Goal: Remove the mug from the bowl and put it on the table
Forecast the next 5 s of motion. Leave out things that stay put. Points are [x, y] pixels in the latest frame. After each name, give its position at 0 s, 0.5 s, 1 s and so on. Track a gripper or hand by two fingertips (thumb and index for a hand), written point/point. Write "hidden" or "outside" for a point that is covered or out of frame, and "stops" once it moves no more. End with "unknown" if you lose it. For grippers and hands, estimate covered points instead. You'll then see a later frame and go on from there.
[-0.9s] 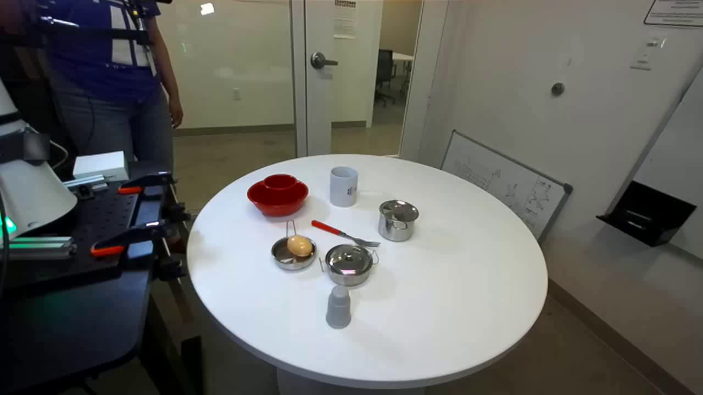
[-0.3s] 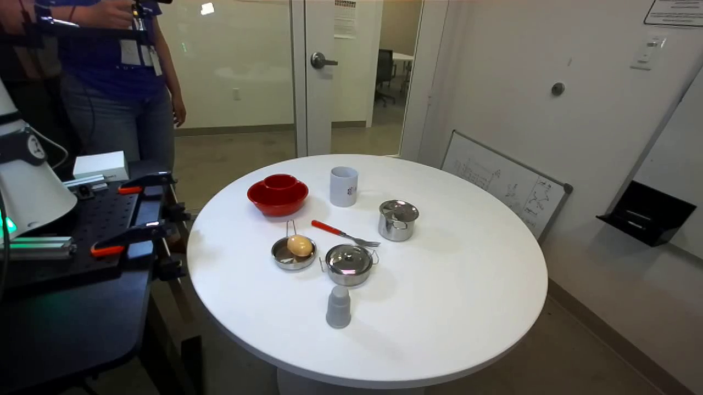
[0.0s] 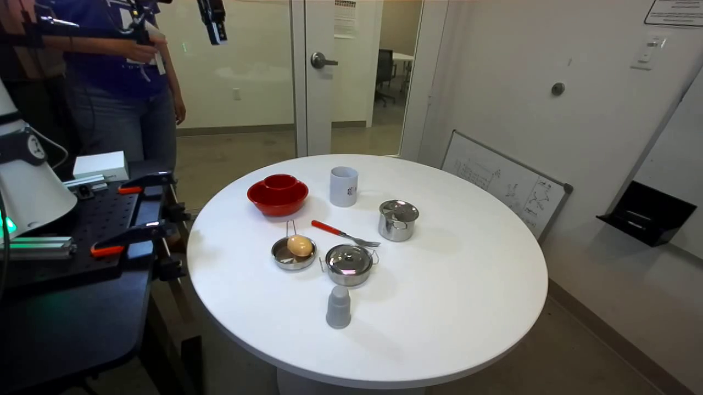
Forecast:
hand on the left: [149, 45]/[157, 50] [127, 3]/[135, 10] outside outside [113, 0]/[122, 5] [116, 1]/[126, 7] [112, 1]/[122, 8] [109, 1]/[119, 8] [107, 3]/[117, 10] [102, 2]/[112, 9] [97, 1]/[107, 7]
gripper: [226, 44]/[219, 45] [252, 102]/[239, 93] [257, 106]/[244, 96] [274, 133]/[264, 121] [281, 152]/[270, 139] [285, 166]/[275, 152] [287, 174]/[279, 160] [287, 177]/[281, 164] [285, 178]/[281, 167] [281, 182]/[279, 172] [277, 187]/[275, 181]

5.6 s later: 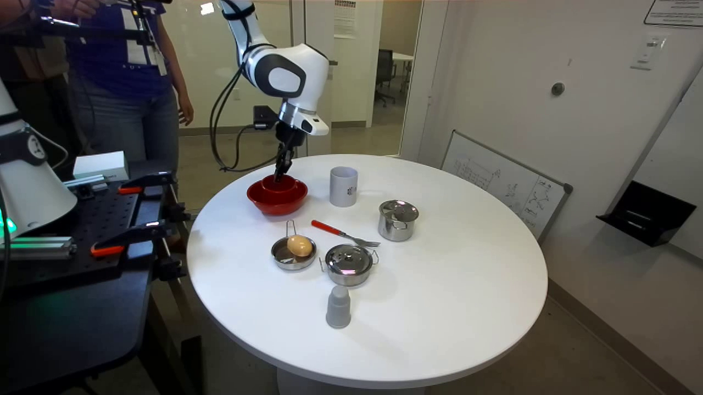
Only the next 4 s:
red mug: [279, 191] [288, 177] [296, 162] [303, 153] [308, 158] [312, 170] stops
hand on the left: [90, 0]/[100, 4] outside outside outside [156, 5]/[165, 11] [167, 12]/[174, 19] [163, 7]/[171, 14] [153, 1]/[160, 7] outside
gripper: [278, 183]/[278, 182] [283, 173]/[282, 172] [291, 152]/[290, 151] [301, 142]/[300, 141] [303, 149]/[301, 148] [307, 164]/[305, 163] [316, 169]/[305, 165] [325, 163]/[307, 156] [334, 143]/[316, 137]

